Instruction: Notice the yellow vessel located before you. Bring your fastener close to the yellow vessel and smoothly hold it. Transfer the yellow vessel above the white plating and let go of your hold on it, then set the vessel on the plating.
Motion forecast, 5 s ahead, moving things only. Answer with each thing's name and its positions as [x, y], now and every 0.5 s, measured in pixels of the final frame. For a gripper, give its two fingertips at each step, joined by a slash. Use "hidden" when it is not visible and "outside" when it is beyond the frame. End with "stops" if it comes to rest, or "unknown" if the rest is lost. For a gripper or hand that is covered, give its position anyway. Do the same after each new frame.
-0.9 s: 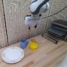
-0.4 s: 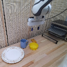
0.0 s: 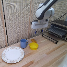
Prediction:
yellow bowl: [34, 46] [34, 46] [34, 46] [34, 46] [35, 46] [35, 45] [35, 40] [32, 34] [26, 34] [19, 40] [14, 46]
gripper: [42, 32]/[36, 32] [42, 37]/[37, 38] [42, 44]/[37, 44] [43, 46]/[37, 47] [41, 46]/[39, 46] [39, 46]/[39, 46] [39, 40]/[39, 40] [38, 33]/[38, 33] [31, 33]/[31, 33] [24, 37]/[24, 37] [18, 46]/[18, 46]

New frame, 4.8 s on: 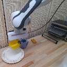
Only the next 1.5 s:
yellow bowl: [14, 44] [13, 47] [13, 50] [12, 52]
gripper: [20, 43]/[20, 43] [18, 49]/[17, 49] [17, 51]/[17, 51] [19, 47]/[15, 47]

